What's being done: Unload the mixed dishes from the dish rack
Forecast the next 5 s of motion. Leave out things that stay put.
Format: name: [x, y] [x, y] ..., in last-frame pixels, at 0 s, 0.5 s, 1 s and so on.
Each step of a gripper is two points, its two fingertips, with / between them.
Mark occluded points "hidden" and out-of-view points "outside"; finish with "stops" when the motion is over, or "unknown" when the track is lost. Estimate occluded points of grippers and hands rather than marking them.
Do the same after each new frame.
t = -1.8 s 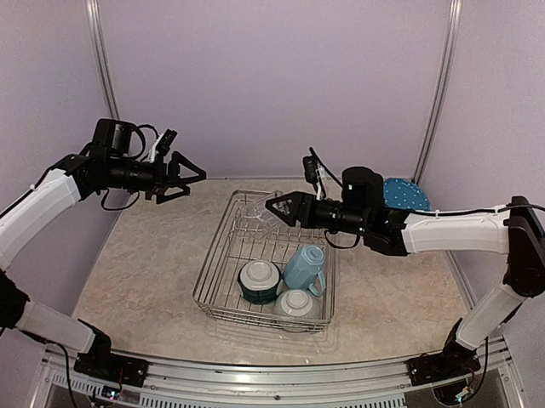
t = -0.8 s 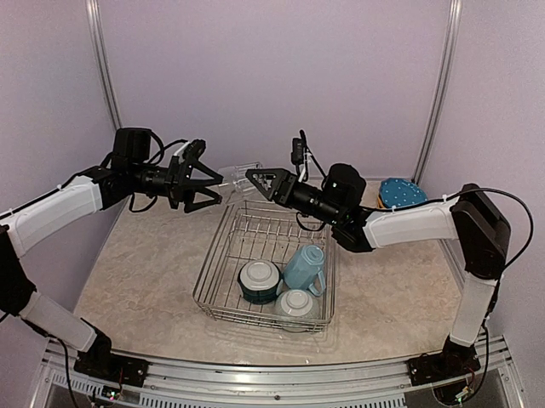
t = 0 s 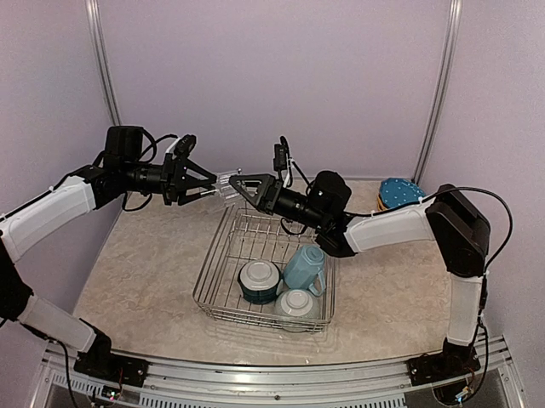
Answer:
clear drinking glass: [221, 187] [221, 187] [205, 188] [160, 189] [121, 214] [122, 223] [125, 230] stops
robot's left gripper: [214, 189]/[215, 180] [212, 184]/[212, 183] [199, 181]/[199, 180] [164, 178]/[165, 177] [129, 209]/[130, 208] [126, 225]/[127, 225] [126, 225]/[134, 219] [122, 199]/[139, 185] [152, 138]/[175, 126] [156, 158]/[178, 151] [155, 155]/[177, 148]
robot's right gripper: [231, 181]/[235, 186] [232, 180]/[235, 186] [238, 191]/[247, 198] [247, 192]/[265, 196] [242, 204]/[269, 200] [244, 210]/[274, 203] [247, 203]/[277, 197] [247, 221]/[279, 209] [269, 242]/[302, 223] [289, 254]/[320, 234] [292, 267]/[322, 248]

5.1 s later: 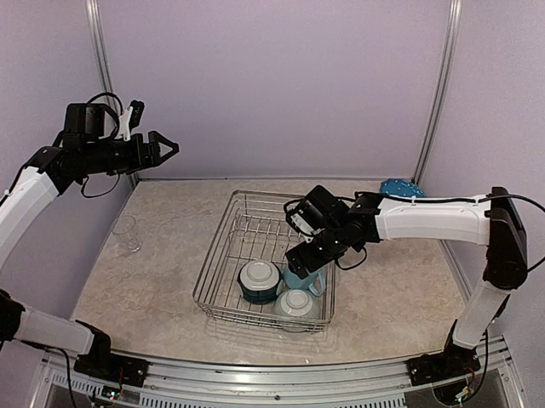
light blue mug: [305, 269] [304, 269] [304, 264] [299, 249] [289, 219] [270, 194] [253, 185] [240, 181] [236, 181] [226, 181] [199, 183]
robot's left gripper: [156, 156]/[178, 149] [158, 156]/[180, 150] [161, 158]/[182, 152] [168, 164]/[189, 156] [193, 168]/[205, 154] [218, 179]/[219, 160] [225, 186]/[226, 169] [226, 183]/[226, 172] [227, 176]/[226, 174] [220, 177]/[220, 175] [201, 174]/[202, 173]
robot's right gripper: [292, 268]/[319, 252] [290, 268]/[314, 254] [291, 260]/[316, 246] [287, 239]/[312, 228] [285, 205]/[306, 207] [267, 174]/[279, 182] [258, 168]/[265, 179] [241, 167]/[247, 177] [239, 165]/[245, 176] [244, 171]/[252, 183] [263, 168]/[275, 179]

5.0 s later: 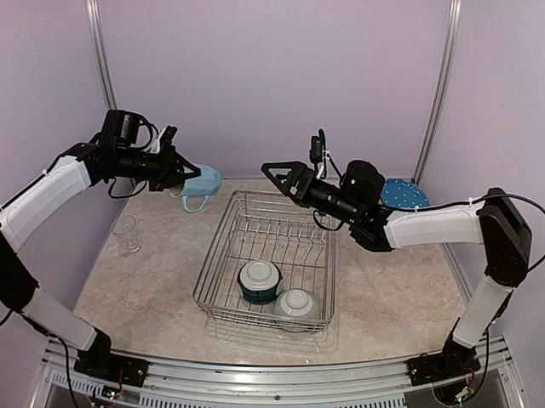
light blue mug: [197, 183] [157, 209] [154, 230] stops
robot's left gripper: [197, 174]/[199, 173] [166, 202]/[168, 201] [166, 225]/[168, 225] [162, 226]/[171, 223] [159, 216]/[178, 211] [154, 188]/[177, 180] [148, 171]/[172, 161] stops
robot's right gripper: [264, 168]/[276, 178] [268, 174]/[287, 182] [276, 173]/[295, 180] [274, 180]/[297, 184] [249, 211]/[278, 203] [252, 261]/[281, 242] [276, 287]/[303, 266] [281, 304]/[305, 281] [284, 310]/[303, 291] [288, 307]/[301, 293] [290, 305]/[303, 292]

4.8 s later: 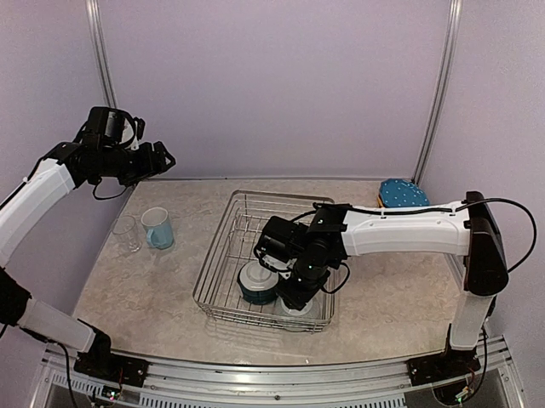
pale green bowl: [296, 309] [295, 295] [289, 269] [296, 235] [284, 211] [270, 211] [262, 210] [258, 214] [249, 211] [207, 207] [185, 214]
robot's left gripper: [150, 172]/[174, 162] [151, 172]/[176, 162] [155, 174]/[179, 164] [189, 177]/[206, 165] [242, 201]/[244, 186] [254, 210]/[254, 194] [257, 207]/[256, 199] [256, 204]/[256, 203] [253, 207]/[254, 206] [212, 195]/[213, 194] [205, 210]/[207, 210]
robot's right gripper: [289, 306]/[301, 293] [292, 293]/[305, 280] [284, 261]/[299, 252] [299, 225]/[314, 223] [293, 198]/[306, 198] [276, 196]/[288, 195] [271, 192]/[282, 192] [270, 190]/[274, 190] [269, 188]/[277, 188] [270, 192]/[279, 192] [270, 193]/[279, 193]

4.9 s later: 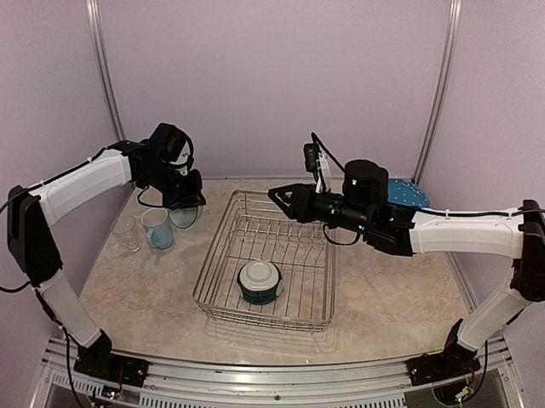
pale green bowl: [185, 210] [186, 233] [186, 241] [189, 240] [191, 239] [193, 239] stops
robot's left gripper: [202, 204]/[204, 203] [205, 233]/[207, 233] [203, 239]/[205, 238] [202, 239]/[207, 238] [200, 240]/[209, 238] [197, 240]/[213, 237] [195, 238]/[214, 234] [187, 224]/[210, 217] [190, 207]/[216, 194] [206, 213]/[233, 201] [208, 214]/[236, 204]
robot's right gripper: [270, 193]/[279, 192] [272, 192]/[281, 191] [276, 191]/[285, 191] [279, 192]/[288, 192] [280, 200]/[289, 200] [278, 204]/[288, 204] [272, 208]/[285, 208] [249, 245]/[275, 237] [245, 270]/[273, 257] [259, 282]/[288, 284] [257, 271]/[286, 282]

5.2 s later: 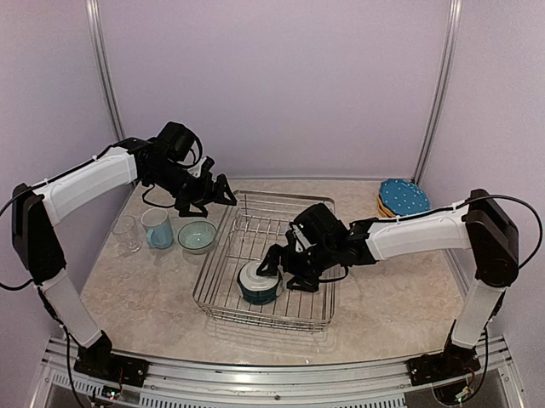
dark teal and white bowl: [260, 281] [259, 282] [256, 281] [255, 280] [245, 276] [240, 272] [234, 270] [235, 270] [237, 259] [262, 232] [264, 218]
robot's left gripper: [208, 214]/[236, 204] [208, 214]/[235, 204] [208, 214]/[235, 204] [208, 215]/[235, 205] [207, 215]/[235, 205] [207, 215]/[235, 205] [207, 215]/[234, 206] [206, 215]/[234, 206] [200, 212]/[228, 203] [200, 200]/[224, 186] [225, 208]/[239, 188]
robot's right gripper: [259, 272]/[288, 286] [256, 274]/[284, 289] [253, 270]/[278, 287] [251, 269]/[277, 284] [237, 252]/[259, 269] [231, 253]/[241, 266] [228, 257]/[231, 262] [225, 256]/[225, 257] [222, 252]/[222, 253] [246, 230]/[248, 230] [254, 235]/[255, 233]

